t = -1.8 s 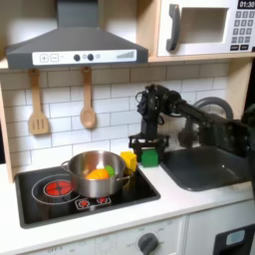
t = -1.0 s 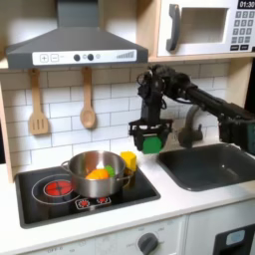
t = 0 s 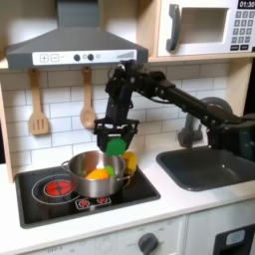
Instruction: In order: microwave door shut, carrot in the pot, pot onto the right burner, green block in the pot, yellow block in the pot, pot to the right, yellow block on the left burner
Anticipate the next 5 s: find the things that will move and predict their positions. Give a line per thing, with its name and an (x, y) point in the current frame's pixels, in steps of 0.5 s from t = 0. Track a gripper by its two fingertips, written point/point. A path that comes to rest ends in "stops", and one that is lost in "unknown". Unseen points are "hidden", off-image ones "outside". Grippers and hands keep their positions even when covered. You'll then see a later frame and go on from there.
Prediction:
green block: (116, 146) (112, 163) (108, 177) (108, 177) (108, 177) (108, 177) (108, 177) (105, 177) (102, 178) stops
steel pot: (97, 174) (97, 174) (97, 174) (97, 174) (97, 174) (97, 174) (96, 174) (93, 175) (90, 175) stops
toy carrot: (100, 175) (96, 173) (88, 172) (93, 172) (96, 173) (96, 173) (96, 173) (93, 174) (89, 175) stops
gripper: (100, 150)/(115, 149) (89, 155)/(109, 154) (108, 151)/(127, 149) (120, 151)/(138, 148) (118, 150)/(136, 148) (117, 153)/(135, 151) (119, 157)/(138, 155) (114, 158)/(133, 157) (113, 162)/(132, 160) (116, 166)/(134, 163) (118, 167)/(132, 164)

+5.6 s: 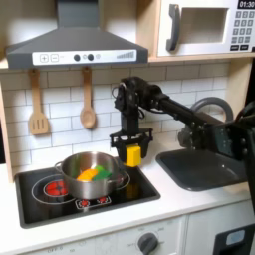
green block: (102, 178) (102, 178) (102, 178) (102, 178) (99, 179) (100, 179) (103, 179) (116, 177) (133, 175) (138, 173) (138, 172)
yellow block: (132, 156) (124, 153) (116, 149) (109, 156) (100, 168) (102, 169) (106, 169) (117, 167) (131, 164) (136, 163) (136, 162)
steel pot: (90, 175) (90, 175) (90, 175) (90, 175) (90, 175) (91, 175) (96, 174) (108, 173) (124, 171) (129, 169) (130, 168)
toy carrot: (89, 175) (89, 175) (89, 175) (88, 175) (81, 174) (83, 173) (86, 172) (99, 171) (112, 169) (117, 166) (119, 165)
gripper: (120, 159)/(134, 156) (114, 149)/(128, 146) (103, 149)/(117, 146) (96, 152)/(116, 149) (90, 154)/(110, 151) (90, 164)/(109, 162) (93, 169)/(112, 167) (104, 169)/(123, 165) (120, 170)/(137, 166) (126, 167)/(144, 164) (123, 164)/(142, 161)

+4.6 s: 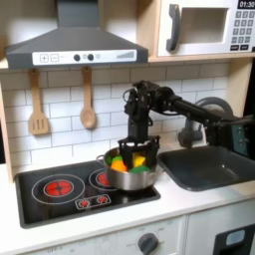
yellow block: (137, 163) (136, 162) (133, 162) (130, 162) (132, 161) (135, 161) (137, 160) (133, 153) (123, 148) (110, 149) (95, 155)
gripper: (125, 167)/(144, 163) (122, 162)/(141, 160) (119, 161)/(138, 160) (117, 160)/(137, 159) (119, 156)/(139, 155) (123, 161)/(140, 160) (126, 162)/(140, 161) (123, 154)/(138, 152) (114, 143)/(128, 142) (100, 145)/(115, 143) (87, 149)/(102, 148)

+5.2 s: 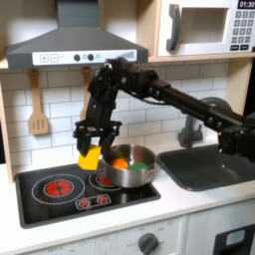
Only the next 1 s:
yellow block: (89, 157) (86, 171) (87, 184)
gripper: (81, 154)/(95, 152) (76, 169)/(90, 167) (77, 172)/(95, 167)

